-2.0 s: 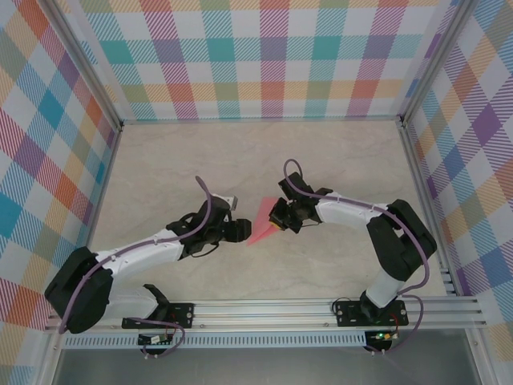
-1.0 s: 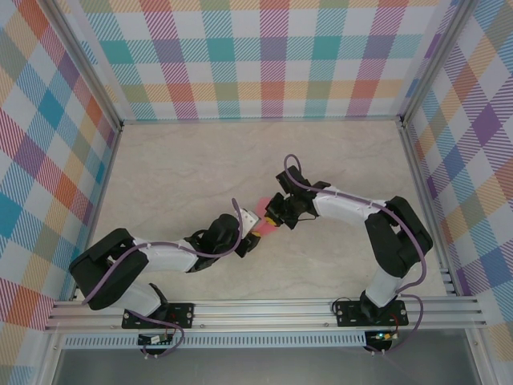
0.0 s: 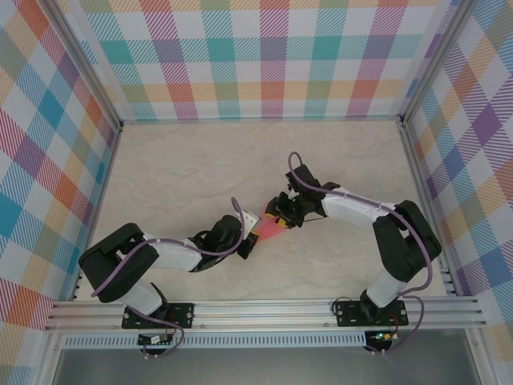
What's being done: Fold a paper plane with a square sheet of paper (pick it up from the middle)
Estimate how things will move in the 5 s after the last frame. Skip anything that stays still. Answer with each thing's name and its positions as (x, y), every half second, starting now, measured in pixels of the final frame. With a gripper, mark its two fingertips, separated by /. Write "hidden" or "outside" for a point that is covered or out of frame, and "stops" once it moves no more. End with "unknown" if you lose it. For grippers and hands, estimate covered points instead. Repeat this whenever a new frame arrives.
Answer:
robot's left gripper: (257, 234)/(257, 235) (257, 239)/(257, 239) (258, 239)/(258, 239) (257, 239)/(259, 240) (260, 235)/(263, 237) (261, 236)/(261, 236) (259, 236)/(259, 236) (259, 237)/(260, 237) (252, 235)/(259, 234) (239, 232)/(247, 229) (244, 233)/(249, 231)
robot's right gripper: (267, 215)/(275, 221) (268, 222)/(275, 226) (268, 224)/(273, 226) (268, 224)/(273, 228) (268, 226)/(274, 230) (267, 226)/(274, 230) (266, 225)/(274, 230) (265, 224)/(274, 230) (263, 224)/(274, 230) (259, 224)/(271, 229) (256, 224)/(272, 229)

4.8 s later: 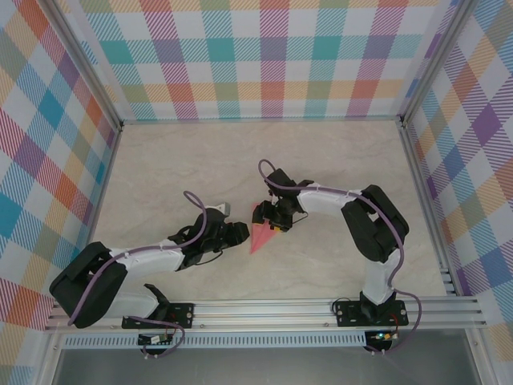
robot's left gripper: (240, 232)/(247, 230) (250, 232)/(253, 231) (253, 234)/(255, 234) (254, 233)/(255, 233) (254, 234)/(255, 234) (254, 234)/(255, 233) (250, 226)/(252, 225) (250, 229)/(252, 228) (253, 231)/(255, 230) stops

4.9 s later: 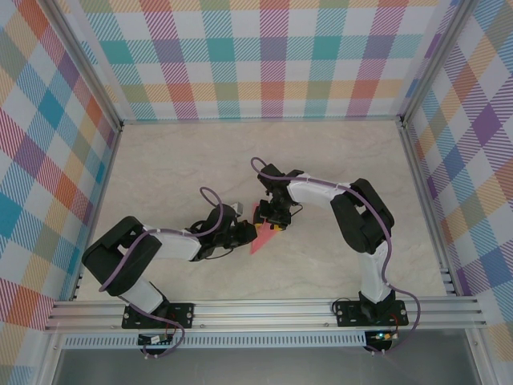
robot's right gripper: (260, 229)/(273, 232) (260, 229)/(273, 232) (260, 229)/(273, 232) (260, 224)/(273, 227) (258, 220)/(262, 220) (259, 227)/(261, 227) (261, 225)/(263, 225) (262, 225)/(263, 226) (262, 225)/(263, 226) (262, 225)/(263, 225) (267, 209)/(269, 209)

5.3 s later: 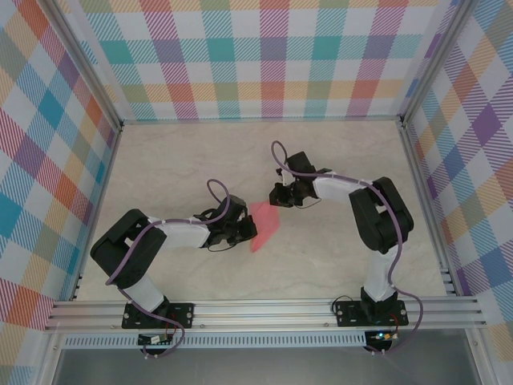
robot's right gripper: (270, 203)/(271, 203) (260, 216)/(261, 216) (266, 203)/(268, 204) (273, 200)/(274, 200) (262, 222)/(262, 223) (260, 221)/(260, 221) (260, 221)/(260, 221) (262, 223)/(263, 223) (256, 231)/(257, 231) (258, 242)/(259, 242) (254, 240)/(255, 241)

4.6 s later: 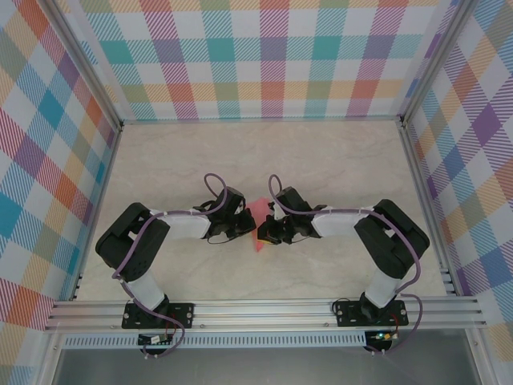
pink folded paper: (261, 221) (261, 221) (261, 222) (261, 222) (261, 222) (262, 227) (264, 232) stops
robot's left gripper: (253, 227)/(253, 227) (253, 227)/(253, 227) (253, 227)/(253, 227) (253, 227)/(253, 227) (254, 229)/(254, 229) (254, 229)/(254, 229) (254, 231)/(254, 231) (254, 232)/(254, 232) (254, 230)/(254, 230) (250, 241)/(251, 241) (248, 242)/(249, 242)
robot's right gripper: (257, 239)/(258, 239) (254, 242)/(255, 242) (257, 245)/(258, 245) (262, 232)/(265, 233) (263, 211)/(269, 213) (269, 225)/(275, 227) (271, 221)/(278, 223) (263, 228)/(266, 229) stops

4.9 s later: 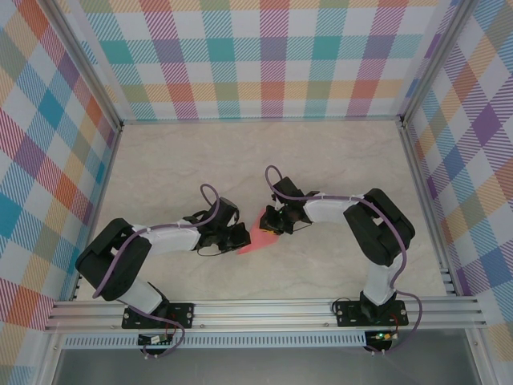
robot's left gripper: (248, 243)/(249, 242) (239, 243)/(245, 241) (241, 248)/(243, 247) (241, 249)/(242, 249) (239, 250)/(242, 250) (238, 253)/(239, 253) (234, 249)/(237, 249) (251, 240)/(252, 240) (249, 243)/(250, 243) (246, 246)/(247, 245) (242, 250)/(242, 249)

